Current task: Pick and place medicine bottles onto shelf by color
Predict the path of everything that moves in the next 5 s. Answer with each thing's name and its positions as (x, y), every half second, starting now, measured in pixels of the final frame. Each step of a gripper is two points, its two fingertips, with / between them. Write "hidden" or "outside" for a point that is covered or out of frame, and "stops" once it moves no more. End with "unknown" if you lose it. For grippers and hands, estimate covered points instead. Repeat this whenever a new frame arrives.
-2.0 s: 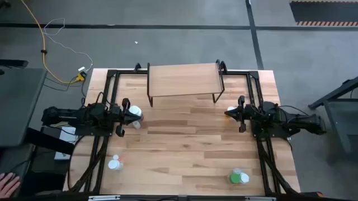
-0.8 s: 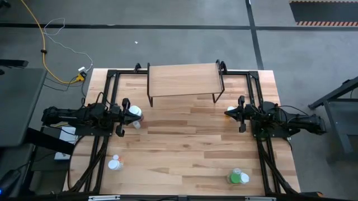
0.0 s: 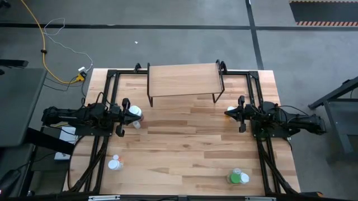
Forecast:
robot's left gripper: (141, 118)/(141, 118) (141, 118)/(141, 118) (141, 118)/(141, 118) (141, 118)/(141, 118) (141, 118)/(141, 118) (141, 118)/(141, 118) (141, 118)/(141, 118) (140, 117)/(140, 117) (139, 107)/(138, 112) (144, 103)/(144, 115) (132, 100)/(140, 109)

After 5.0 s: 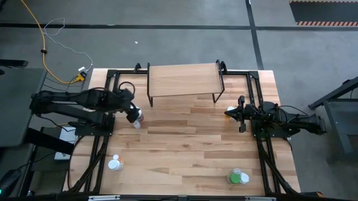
white bottle with purple label: (136, 114) (136, 114) (136, 114) (136, 114) (136, 114) (143, 111) (156, 119) (157, 95) (157, 72) (155, 66) (154, 65)
robot's left gripper: (132, 100)/(140, 109) (132, 104)/(140, 112) (131, 107)/(139, 115) (133, 108)/(138, 114) (133, 108)/(138, 114) (138, 104)/(143, 110) (152, 108)/(155, 116) (163, 71)/(167, 79) (153, 59)/(159, 65) (149, 58)/(156, 62) (149, 58)/(156, 62)

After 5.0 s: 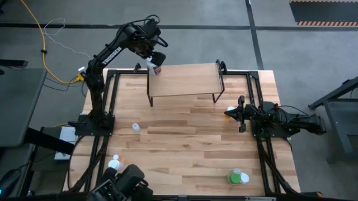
robot's left gripper: (149, 58)/(156, 62) (151, 59)/(158, 63) (152, 58)/(159, 63) (152, 57)/(159, 63) (152, 58)/(159, 63) (151, 57)/(161, 64) (153, 42)/(162, 51) (165, 67)/(169, 83) (149, 93)/(149, 108) (143, 93)/(143, 108) (143, 93)/(143, 108)

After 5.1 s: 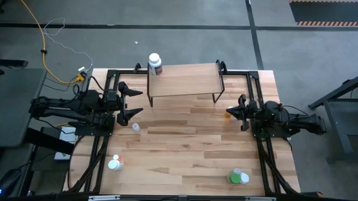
white bottle with blue label: hidden hidden (239, 109) (239, 109) (239, 109) (239, 109) (239, 109) (239, 109) (239, 109) (238, 104) (229, 90)
robot's right gripper: (226, 110)/(226, 110) (228, 103)/(228, 103) (231, 102)/(235, 98) (241, 106)/(249, 103) (238, 107)/(246, 106) (235, 110)/(243, 109) (237, 108)/(245, 107) (236, 108)/(244, 108) (238, 108)/(243, 107) (240, 105)/(246, 104) (235, 85)/(241, 83)

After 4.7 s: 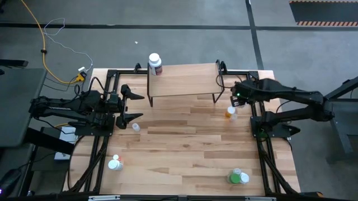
white bottle with blue label: (238, 101) (223, 83) (185, 83) (175, 83) (166, 83) (165, 84) (164, 83) (168, 83) stops
robot's right gripper: (241, 99)/(247, 97) (222, 82)/(227, 79) (184, 82)/(187, 77) (169, 81)/(172, 77) (167, 84)/(169, 79) (165, 84)/(168, 78) (163, 83)/(166, 76) (165, 81)/(168, 73) (181, 86)/(183, 76) (178, 85)/(176, 75) (178, 85)/(176, 75)

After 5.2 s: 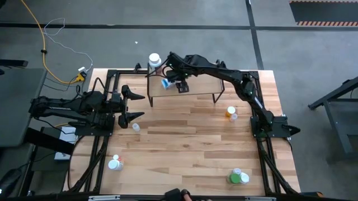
white bottle with blue label: (169, 83) (170, 84) (177, 82) (182, 103) (185, 119) (181, 119) (178, 121) (177, 122) (177, 122) (176, 119) (175, 116)
robot's left gripper: (145, 98)/(145, 113) (145, 98)/(145, 113) (145, 98)/(145, 113) (147, 102)/(146, 117) (162, 108)/(161, 123) (173, 113)/(172, 127) (175, 113)/(174, 127) (176, 118)/(174, 129) (175, 119)/(174, 125) (174, 117)/(173, 124) (169, 112)/(169, 118)
robot's right gripper: (176, 85)/(175, 75) (176, 86)/(174, 78) (185, 86)/(184, 80) (191, 115)/(189, 110) (187, 121)/(186, 115) (183, 121)/(183, 116) (183, 127)/(182, 121) (181, 126)/(181, 121) (181, 127)/(180, 120) (181, 125)/(180, 117) (188, 125)/(188, 111)

